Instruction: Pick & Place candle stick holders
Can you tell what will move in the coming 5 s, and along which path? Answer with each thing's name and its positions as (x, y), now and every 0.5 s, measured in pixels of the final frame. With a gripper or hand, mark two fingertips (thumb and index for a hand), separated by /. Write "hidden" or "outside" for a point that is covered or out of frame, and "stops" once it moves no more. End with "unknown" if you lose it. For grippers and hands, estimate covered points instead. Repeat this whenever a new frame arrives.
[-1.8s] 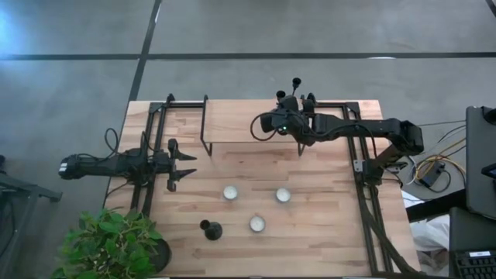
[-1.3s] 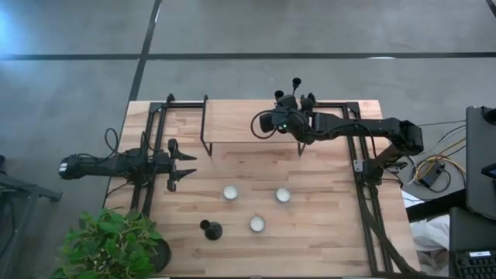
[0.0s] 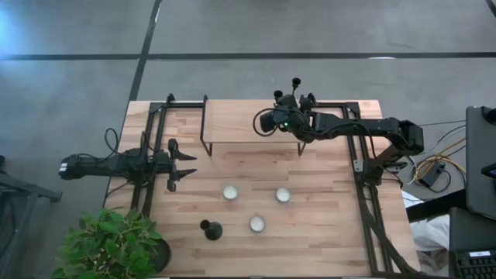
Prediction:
robot's right gripper: (275, 106)/(275, 105) (274, 107)/(277, 105) (272, 107)/(279, 104) (273, 106)/(283, 101) (282, 111)/(292, 106) (293, 139)/(299, 131) (303, 170)/(306, 163) (293, 180)/(293, 180) (297, 169)/(297, 169) (308, 185)/(308, 185) (307, 181)/(307, 181)

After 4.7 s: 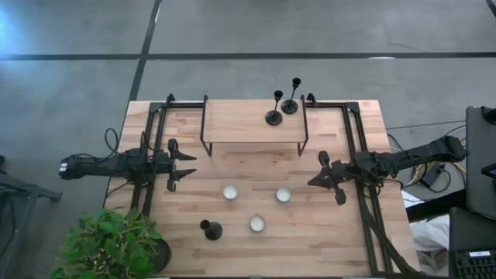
robot's left gripper: (197, 160)/(197, 170) (197, 160)/(197, 170) (197, 160)/(197, 170) (197, 160)/(197, 169) (195, 153)/(193, 160) (201, 159)/(199, 168) (209, 177)/(206, 186) (211, 197)/(205, 206) (210, 216)/(203, 223) (213, 226)/(206, 233) (217, 230)/(210, 237)
robot's right gripper: (308, 184)/(308, 184) (308, 178)/(308, 178) (308, 177)/(308, 177) (307, 175)/(307, 175) (308, 171)/(307, 171) stops

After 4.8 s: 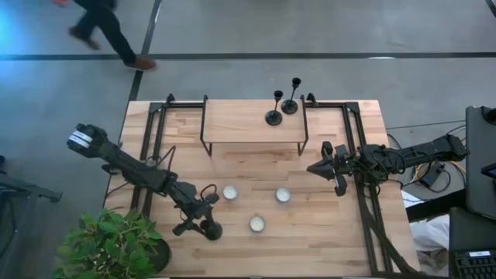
black candlestick holder: (211, 229) (211, 229) (207, 232) (213, 212) (225, 186) (242, 160) (254, 154) (261, 155) (265, 157) (264, 158) (269, 154)
robot's left gripper: (216, 229)/(209, 237) (216, 231)/(211, 236) (214, 234)/(214, 234) (218, 222)/(218, 222) (230, 180)/(230, 180) (247, 153)/(247, 153) (260, 146)/(260, 146) (267, 148)/(267, 148) (270, 151)/(270, 151) stops
robot's right gripper: (307, 169)/(307, 169) (307, 169)/(307, 169) (307, 169)/(307, 169) (307, 169)/(307, 169) (307, 168)/(307, 168) (300, 160)/(300, 160) (284, 158)/(284, 157) (275, 163)/(276, 154) (264, 161)/(266, 153) (261, 159)/(261, 157) (266, 154)/(266, 154)

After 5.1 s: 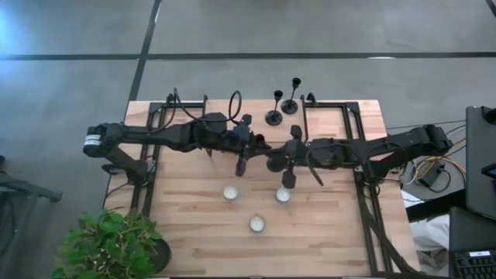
black candlestick holder: (270, 153) (282, 143) (297, 139) (300, 139) (300, 138) (301, 132) (299, 126) (293, 120) stops
robot's left gripper: (271, 148)/(270, 150) (267, 140)/(267, 151) (243, 134)/(243, 147) (228, 134)/(229, 146) (227, 134)/(228, 146) (227, 134)/(228, 146) (226, 131)/(228, 144) stops
robot's right gripper: (267, 152)/(267, 152) (279, 143)/(279, 143) (294, 139)/(294, 139) (297, 138)/(297, 138) (296, 136)/(296, 136) (299, 130)/(299, 130) (295, 124)/(295, 124) (291, 120)/(291, 120) (291, 118)/(291, 118) stops

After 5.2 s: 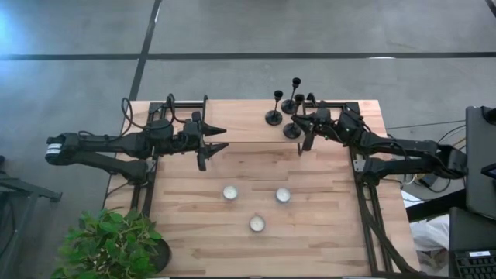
robot's right gripper: (292, 117)/(292, 117) (285, 116)/(285, 116) (286, 116)/(286, 116) (287, 116)/(288, 116) (289, 120)/(290, 117) (288, 121)/(290, 116) (289, 120)/(293, 113) (296, 122)/(300, 116) (312, 128)/(314, 122) (317, 140)/(316, 139) (334, 143)/(334, 143)

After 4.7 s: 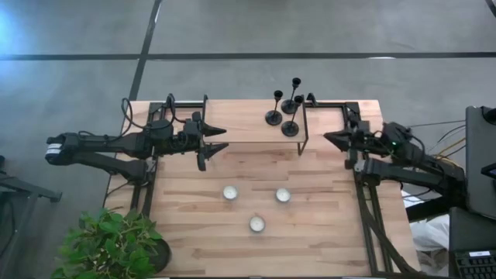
hand on the left: outside outside outside outside outside outside outside outside (127, 35)/(124, 42) (84, 84)/(81, 88) (90, 118)/(88, 122)
hand on the right: outside outside outside outside outside outside outside outside outside (125, 56)/(131, 58) (130, 73)/(136, 75)
robot's left gripper: (226, 130)/(228, 142) (226, 130)/(228, 142) (226, 131)/(228, 143) (226, 131)/(228, 143) (226, 131)/(228, 143) (226, 131)/(228, 143) (226, 131)/(228, 143) (227, 132)/(228, 143) (227, 134)/(227, 144) (223, 165)/(221, 177) (229, 167)/(224, 185)
robot's right gripper: (324, 135)/(324, 135) (332, 146)/(332, 146) (323, 153)/(323, 153) (317, 161)/(317, 161) (314, 162)/(314, 162) stops

